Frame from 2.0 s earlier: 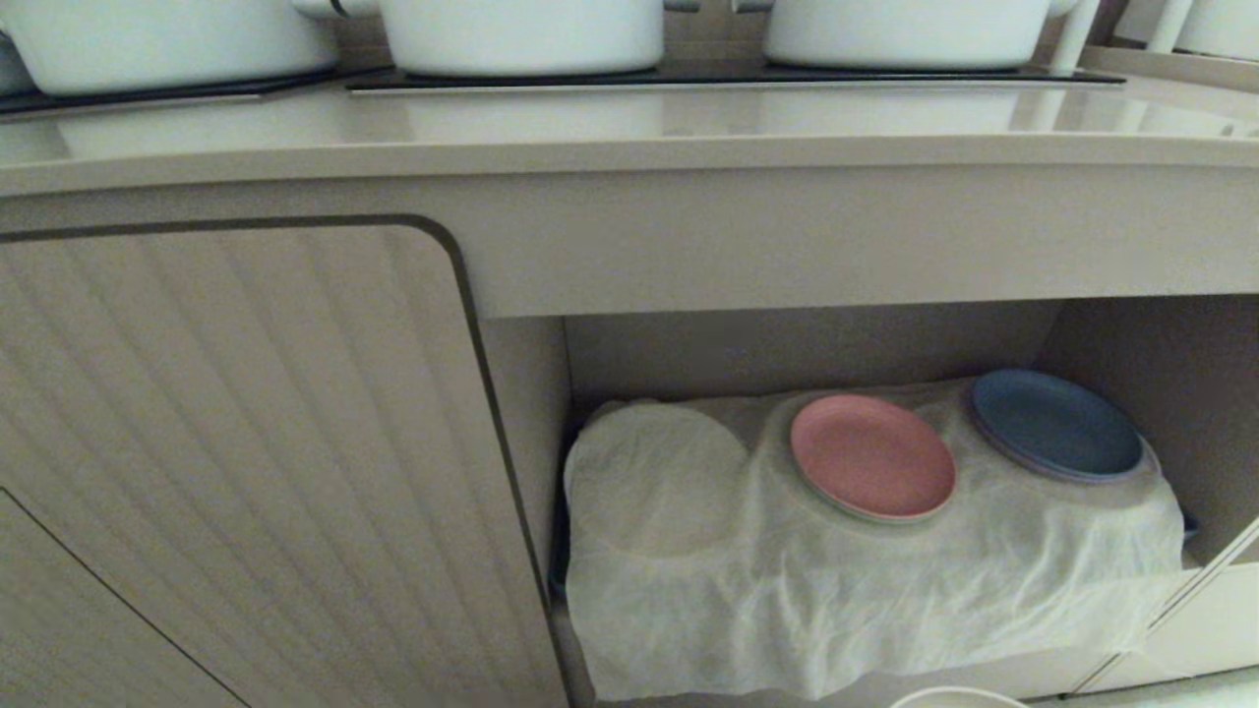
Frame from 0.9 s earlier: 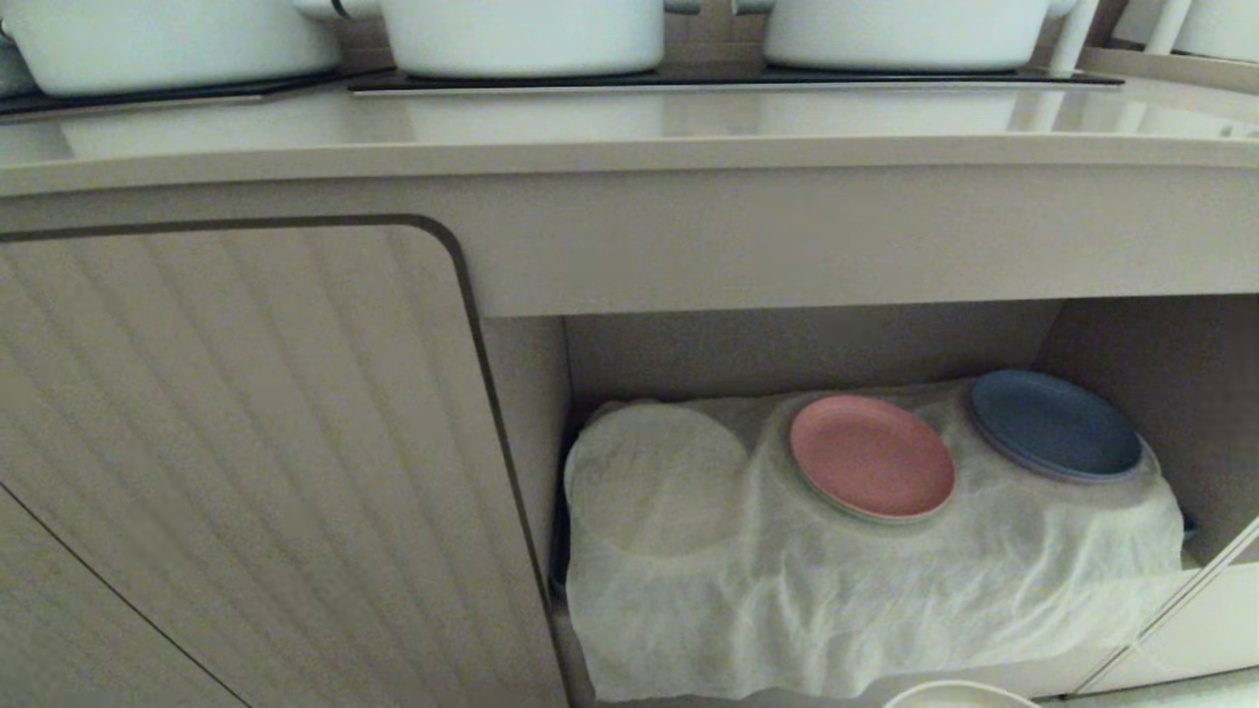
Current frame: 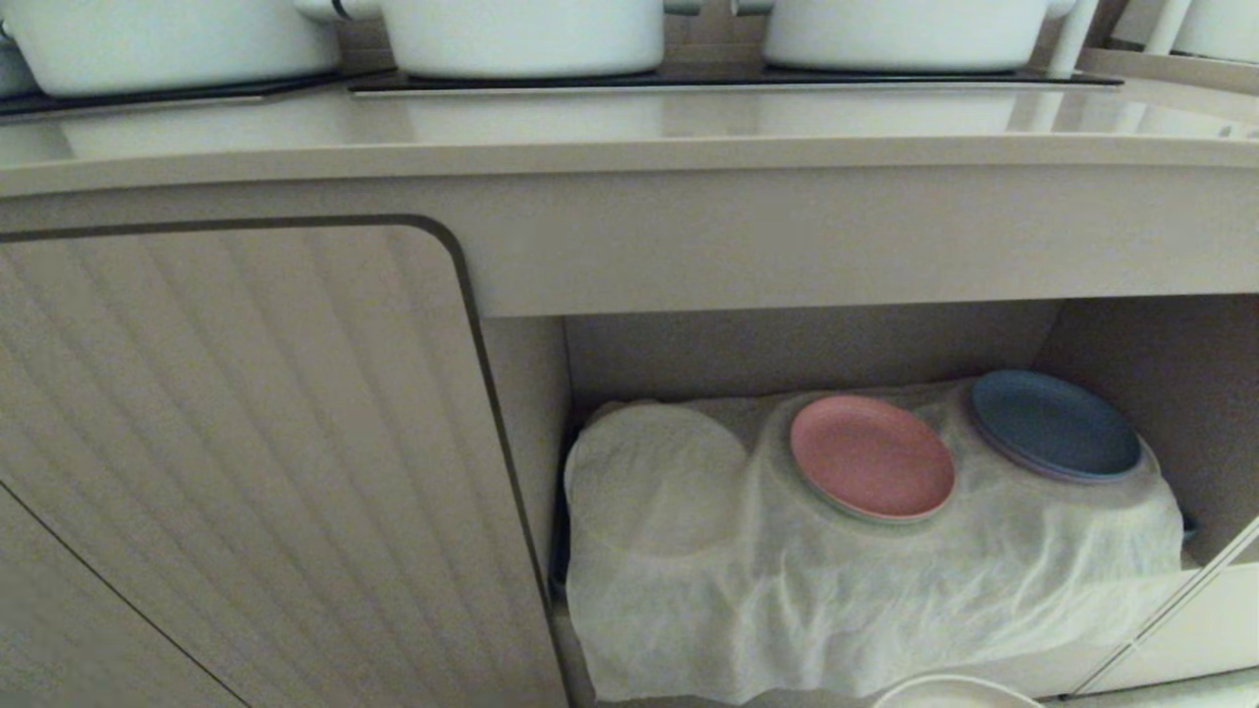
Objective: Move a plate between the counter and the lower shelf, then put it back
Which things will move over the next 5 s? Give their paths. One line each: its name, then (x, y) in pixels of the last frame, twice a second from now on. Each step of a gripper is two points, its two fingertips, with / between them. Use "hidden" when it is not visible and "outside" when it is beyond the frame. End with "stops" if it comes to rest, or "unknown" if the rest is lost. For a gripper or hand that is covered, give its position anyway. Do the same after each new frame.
beige plate: (999, 706) (966, 706) (928, 663) (875, 612) (817, 570) (764, 541) (721, 530) (692, 518) (681, 500) (670, 485) (663, 480)
robot's right gripper: outside outside outside (997, 635)/(1000, 637) (912, 594)/(914, 595) (859, 556)/(862, 557) (805, 550)/(808, 552) (777, 532)/(779, 533) (760, 516)/(762, 518) (751, 509)/(753, 510) (736, 503)/(738, 504)

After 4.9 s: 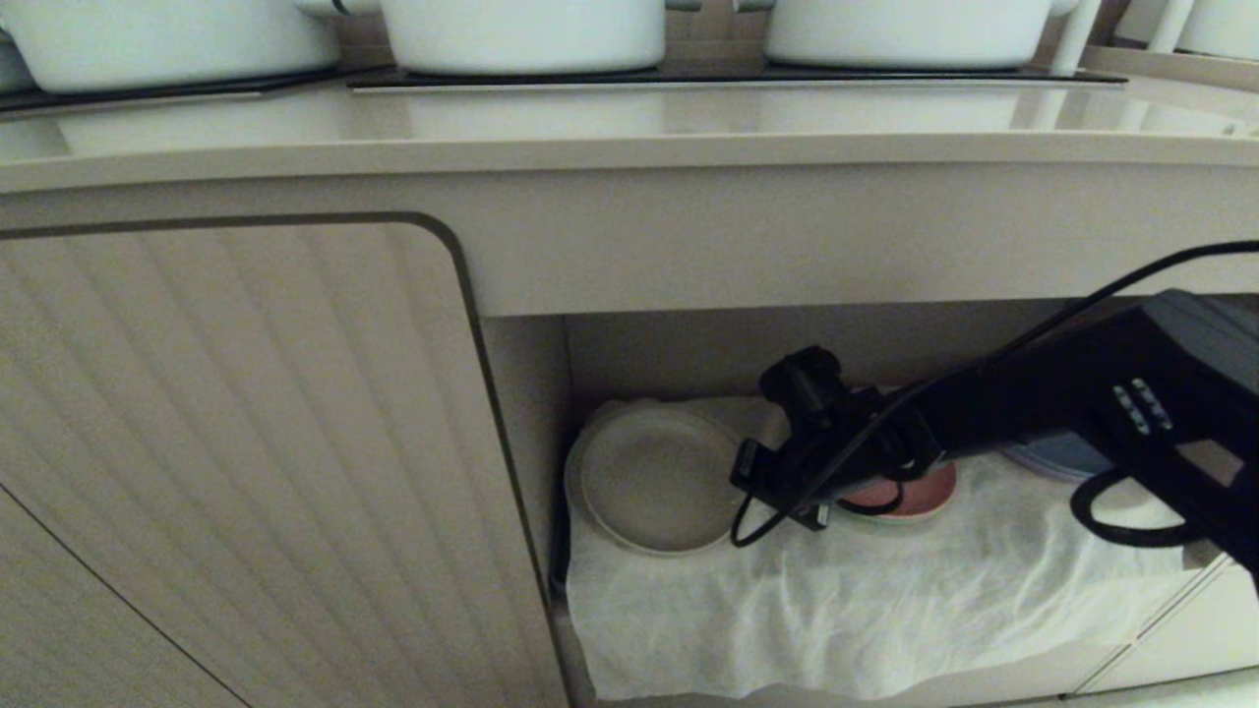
robot's right gripper: (740, 504)/(742, 505) (733, 504)/(735, 506) (735, 506)/(737, 507) (736, 506)/(738, 507) (726, 501)/(747, 512) (707, 499)/(757, 526) (706, 507)/(774, 540) (713, 522)/(790, 554) (722, 554)/(808, 580) (739, 602)/(835, 620) (808, 687)/(915, 690)

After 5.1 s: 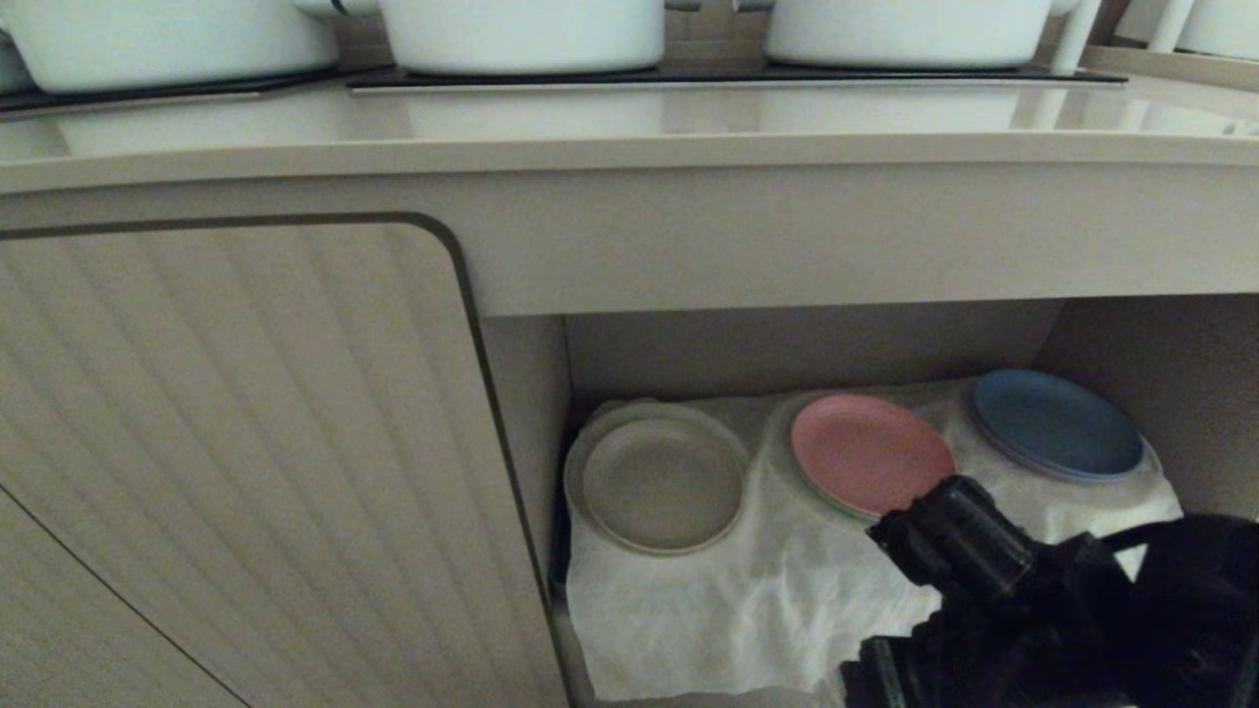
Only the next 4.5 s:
robot's right gripper: (822, 701)/(930, 701) outside outside (1060, 683)/(1063, 683) (1140, 679)/(1145, 679) outside outside outside outside outside

